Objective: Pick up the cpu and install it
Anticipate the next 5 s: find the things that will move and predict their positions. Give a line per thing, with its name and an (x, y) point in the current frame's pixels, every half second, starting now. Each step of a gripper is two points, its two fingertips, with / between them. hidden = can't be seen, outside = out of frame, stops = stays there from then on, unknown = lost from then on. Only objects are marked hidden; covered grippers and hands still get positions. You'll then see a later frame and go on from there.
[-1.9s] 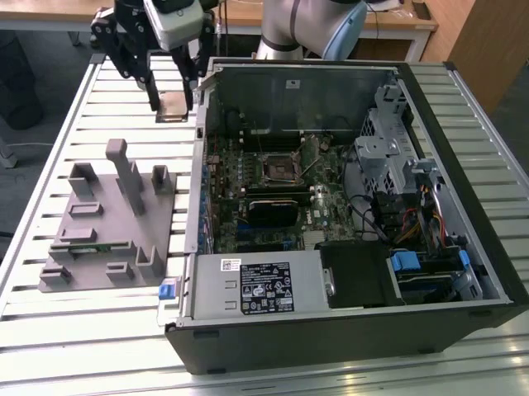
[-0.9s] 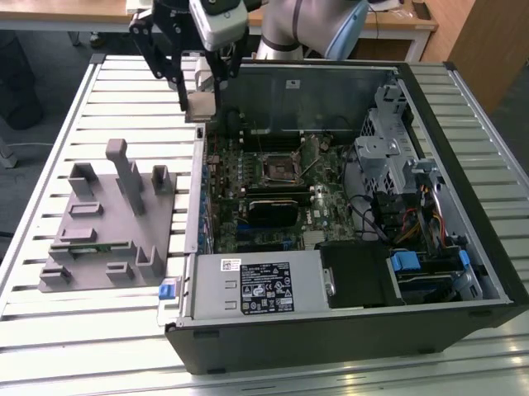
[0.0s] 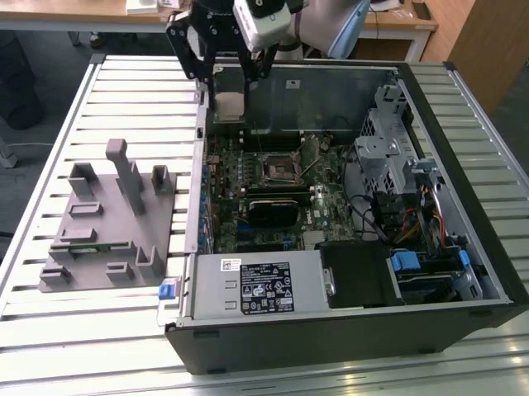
square silver CPU: (229, 107) (243, 108) (255, 109) (264, 110) (272, 111) (279, 109) (286, 107) (292, 105) (297, 102) stops
black robot gripper: (212, 110)/(246, 109) (226, 110)/(260, 109) (238, 111)/(272, 110) (247, 113)/(281, 112) (256, 113)/(289, 112) (263, 112)/(295, 111) (271, 109)/(302, 109) (277, 107)/(308, 106) (282, 104)/(312, 103) stops

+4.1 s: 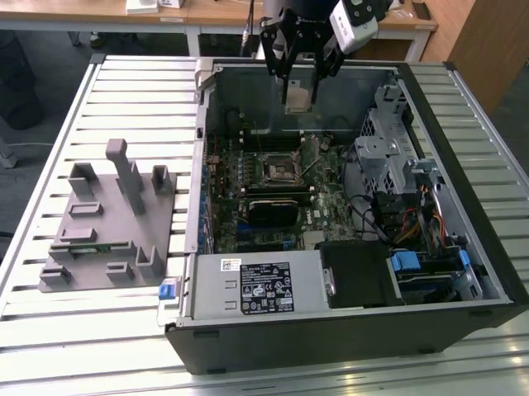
black robot gripper: (283, 103)/(313, 102) (284, 103)/(314, 103) (284, 102)/(314, 105) (285, 102)/(314, 106) (285, 102)/(315, 107) (286, 101)/(315, 109) (287, 101)/(314, 111) (287, 101)/(314, 113) (288, 101)/(313, 114) (289, 101)/(313, 116) (290, 101)/(312, 119)

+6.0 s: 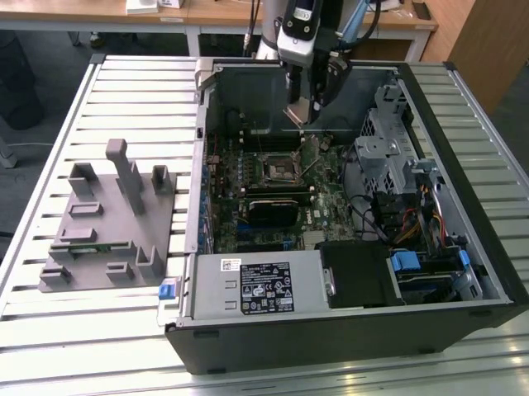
square silver CPU: (301, 112) (301, 113) (301, 115) (301, 116) (301, 117) (300, 118) (300, 118) (300, 119) (298, 119) (297, 121) (295, 124)
black robot gripper: (292, 102)/(311, 122) (293, 103)/(310, 124) (294, 104)/(309, 126) (295, 105)/(308, 127) (296, 105)/(307, 128) (297, 106)/(307, 128) (298, 107)/(306, 129) (298, 107)/(305, 130) (296, 107)/(303, 130) (295, 110)/(302, 132) (295, 113)/(300, 135)

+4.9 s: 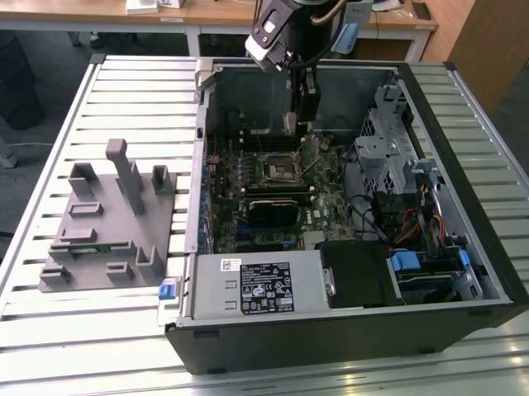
square silver CPU: (296, 123) (294, 127) (291, 132) (290, 135) (289, 138) (288, 141) (286, 144) (285, 146) (284, 148) (284, 151) (284, 154)
black robot gripper: (295, 112)/(301, 134) (293, 117)/(298, 138) (291, 121)/(296, 143) (290, 125)/(294, 146) (289, 128)/(292, 149) (288, 132)/(291, 152) (287, 135)/(290, 155) (285, 137)/(289, 158) (285, 139)/(288, 160) (285, 142)/(288, 163) (284, 145)/(287, 166)

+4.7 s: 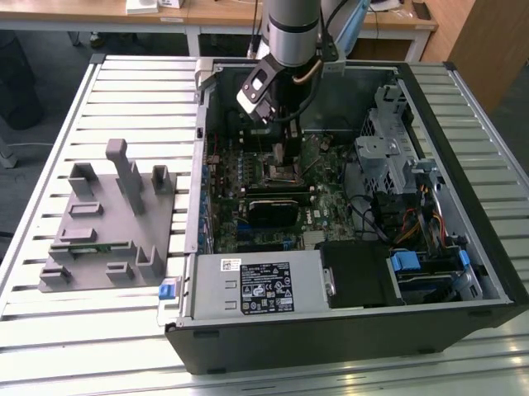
square silver CPU: (284, 153) (283, 155) (283, 158) (282, 160) (282, 162) (281, 164) stops
black robot gripper: (284, 144)/(288, 164) (284, 146)/(287, 167) (283, 149)/(286, 169) (283, 151)/(285, 171) (282, 153)/(284, 173) (281, 155)/(283, 175) stops

